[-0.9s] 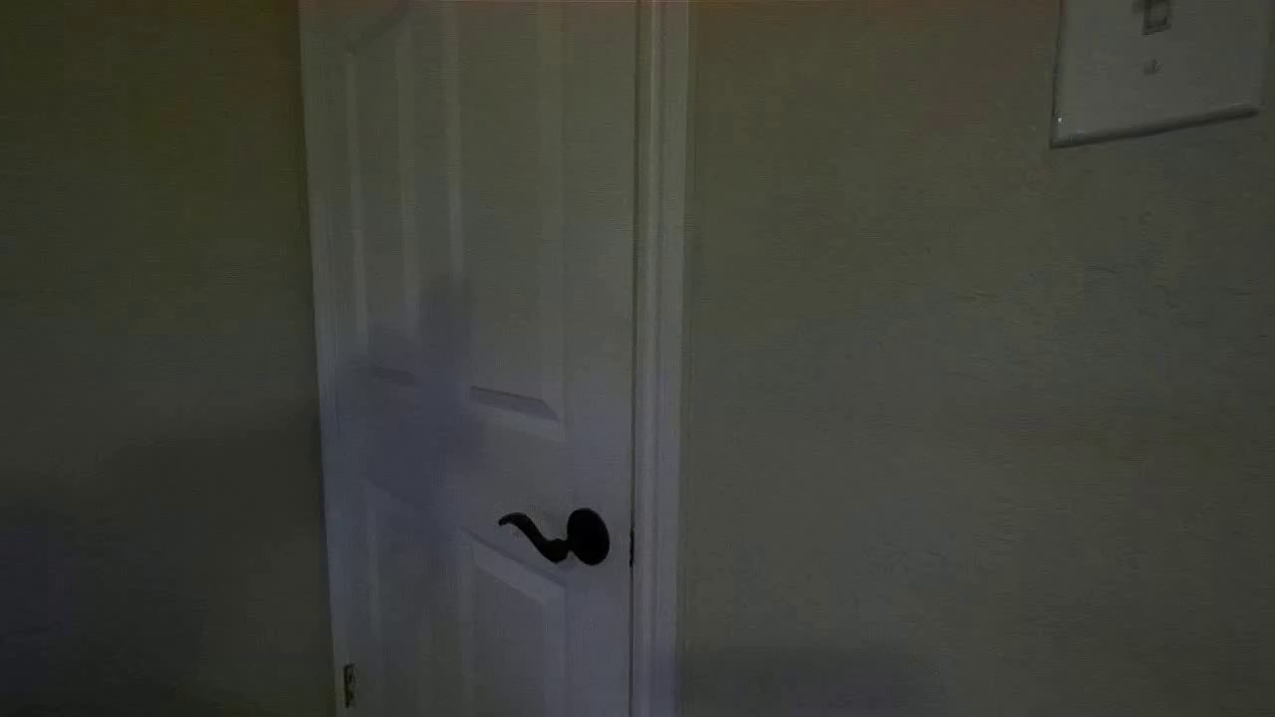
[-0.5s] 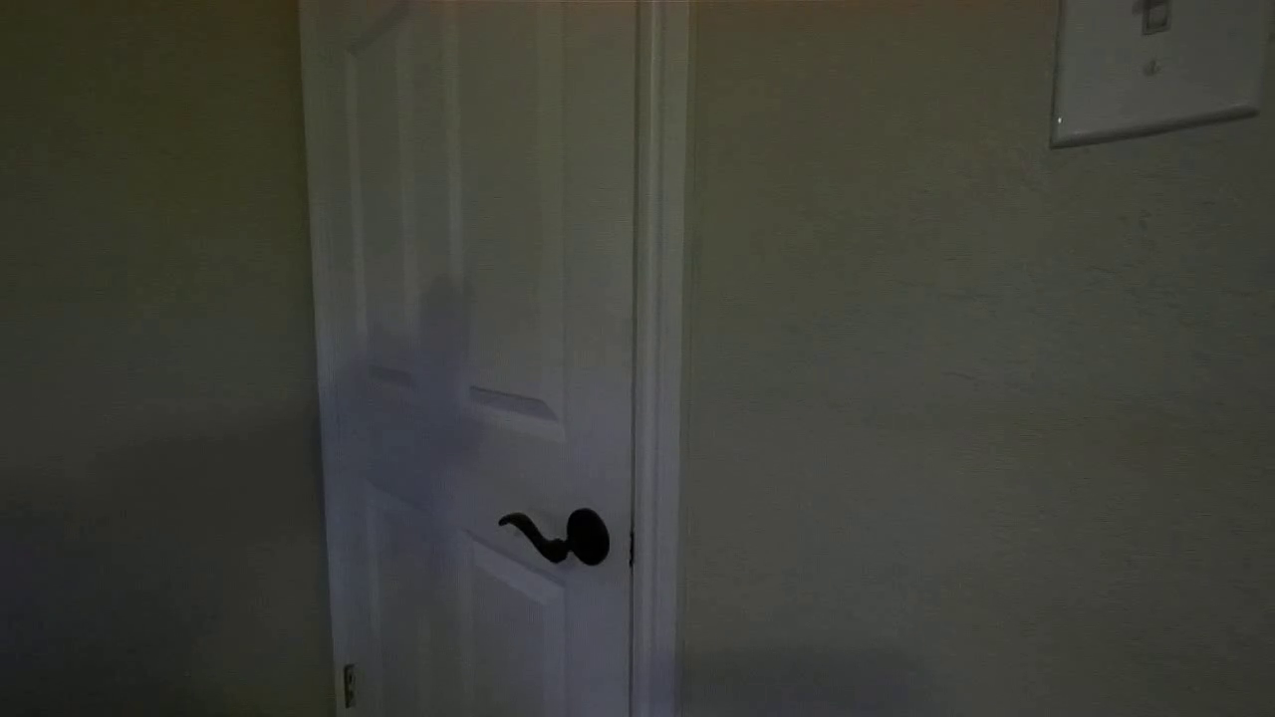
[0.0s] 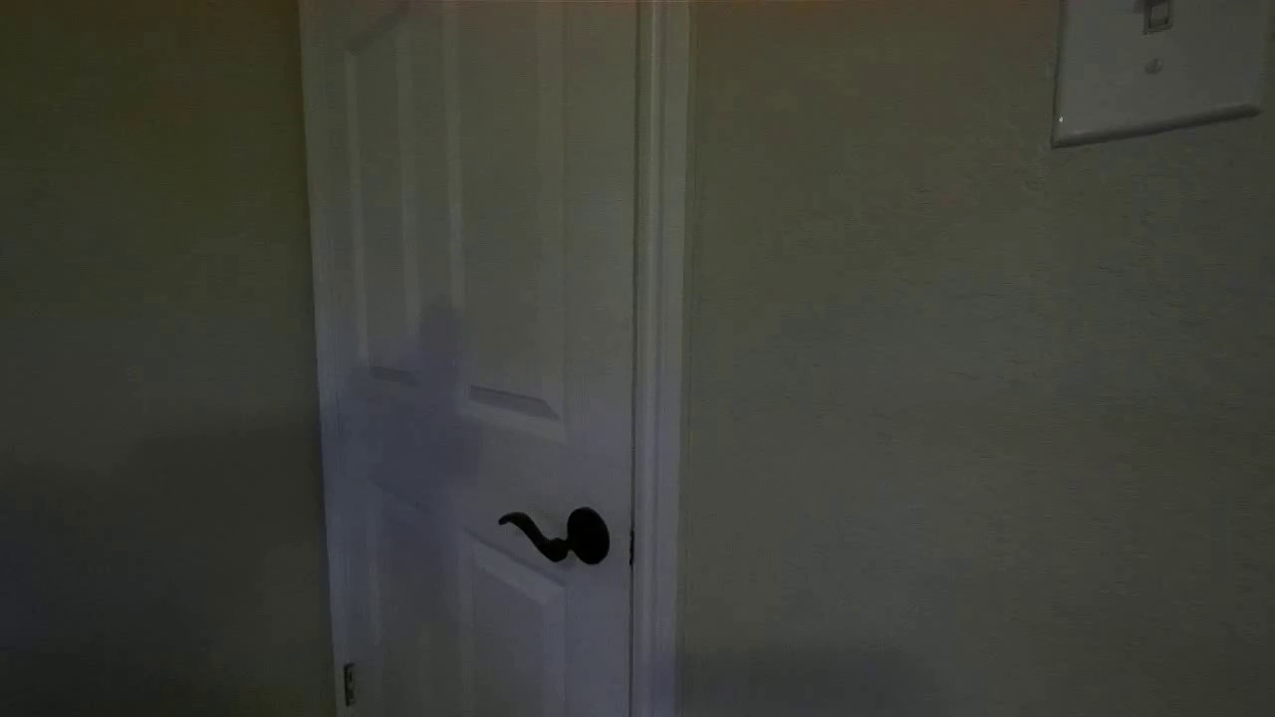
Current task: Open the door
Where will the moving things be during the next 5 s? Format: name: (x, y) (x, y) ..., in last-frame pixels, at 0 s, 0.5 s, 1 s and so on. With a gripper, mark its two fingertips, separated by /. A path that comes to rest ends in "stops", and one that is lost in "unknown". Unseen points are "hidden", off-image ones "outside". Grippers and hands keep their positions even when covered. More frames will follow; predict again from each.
gripper: outside outside/(110, 460) (88, 544)/(185, 472) (117, 567)/(211, 488) (260, 641)/(332, 550) (386, 609)/(436, 528) (490, 561)/(521, 497) (516, 527)/(535, 488) (513, 527)/(528, 502) (485, 526)/(509, 484) (470, 517)/(496, 473)

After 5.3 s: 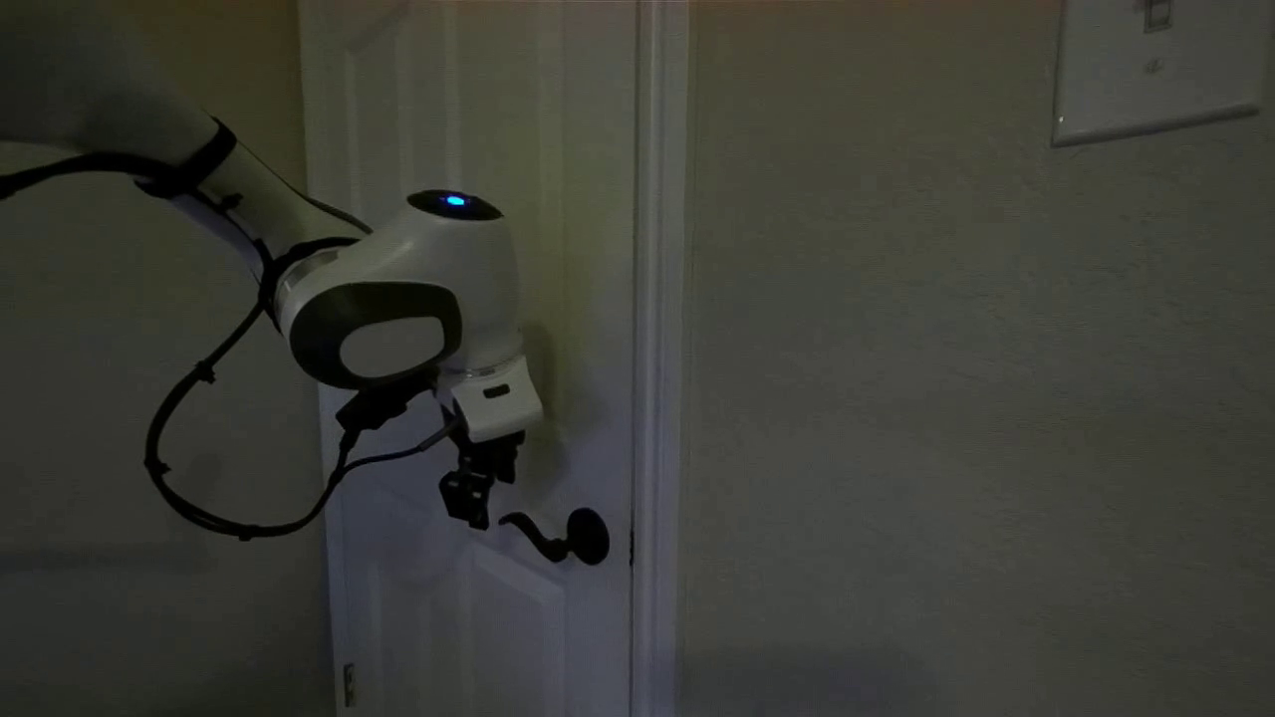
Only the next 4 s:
white panel door with black lever handle: (484, 358) (484, 358) (484, 358) (483, 358) (481, 358) (471, 358) (446, 358) (389, 358) (343, 358)
gripper: (482, 525)/(507, 483) (499, 536)/(516, 505) (507, 540)/(517, 523) (506, 550)/(516, 533) (512, 582)/(521, 564) (495, 618)/(505, 599) (415, 599)/(425, 579) (291, 613)/(315, 579) (169, 564)/(237, 492)

